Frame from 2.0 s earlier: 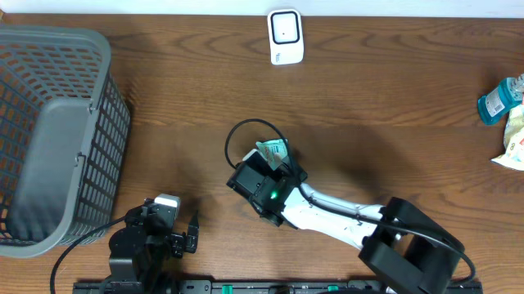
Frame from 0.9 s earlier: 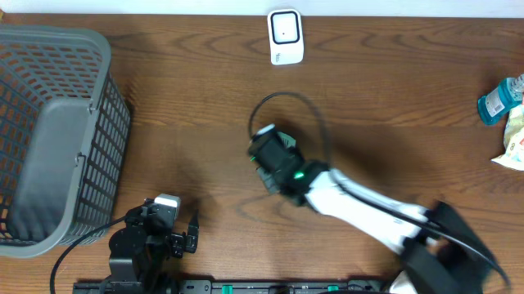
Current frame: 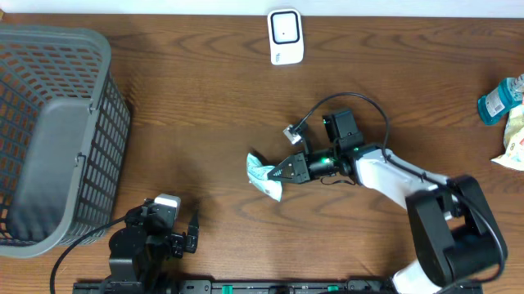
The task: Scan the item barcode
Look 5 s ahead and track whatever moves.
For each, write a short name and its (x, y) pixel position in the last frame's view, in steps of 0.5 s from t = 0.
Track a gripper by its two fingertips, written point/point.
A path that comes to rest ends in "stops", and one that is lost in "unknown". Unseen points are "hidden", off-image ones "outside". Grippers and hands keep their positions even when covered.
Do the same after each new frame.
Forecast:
light teal wipes packet: (264, 176) (275, 171) (279, 169) (279, 169) (279, 169) (279, 170) (278, 171) (287, 169) (297, 167) (291, 172) (295, 173)
robot's right gripper: (269, 176)/(269, 176) (297, 162)/(301, 163) (301, 157)/(327, 150) (289, 158)/(310, 142) (278, 168)/(296, 154) (277, 167)/(286, 157) (276, 166)/(276, 166) (298, 130)/(298, 130) (309, 149)/(309, 149) (289, 163)/(289, 163) (288, 163)/(288, 163)

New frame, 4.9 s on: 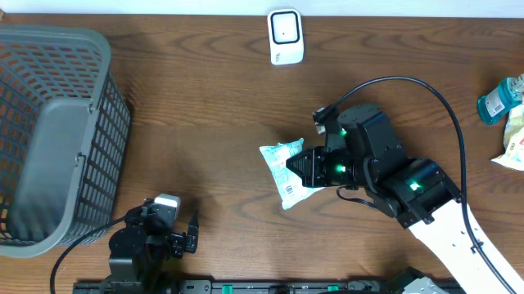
light teal wipes packet: (290, 173) (316, 172) (338, 154) (322, 116) (307, 65) (296, 33) (279, 15) (281, 18) (280, 23) (278, 25) (269, 28)
robot's right gripper: (288, 163)/(288, 163) (313, 163)/(313, 163) (336, 143)/(336, 143) (325, 115)/(325, 115) (301, 68)/(302, 68) (300, 36)/(300, 36) (278, 10)/(278, 10) (277, 20)/(277, 20) (268, 32)/(268, 32) (266, 33)/(266, 33) (261, 39)/(261, 39)

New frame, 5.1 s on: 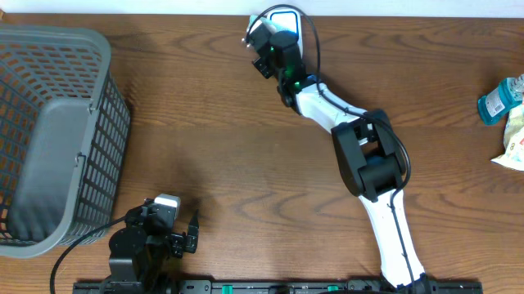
light teal wipes packet: (264, 29) (280, 26) (287, 79) (288, 89) (285, 88) (291, 99) (418, 124) hidden hidden (477, 183) (479, 184)
robot's right gripper: (262, 39)/(262, 39) (277, 39)/(277, 39) (372, 41)/(378, 39) (285, 93)/(318, 88) (275, 88)/(297, 94) (296, 104)/(296, 104) (441, 125)/(441, 125) (495, 157)/(495, 157) (497, 137)/(504, 165) (460, 96)/(496, 124) (438, 145)/(479, 167)

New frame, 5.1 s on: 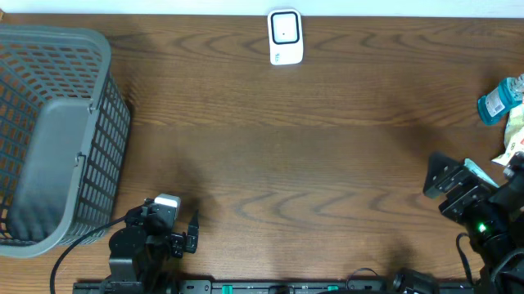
robot's left gripper: (154, 203)/(195, 213) (154, 203)/(195, 213) (154, 203)/(195, 213) (154, 203)/(195, 213) (154, 203)/(195, 213) (154, 203)/(195, 213) (154, 203)/(195, 213) (154, 203)/(195, 213) (147, 180)/(192, 190) (145, 164)/(191, 174) (147, 160)/(192, 169)
robot's right gripper: (433, 152)/(473, 175) (411, 143)/(453, 152) (377, 163)/(420, 150) (380, 161)/(425, 154) (381, 165)/(423, 167) stops

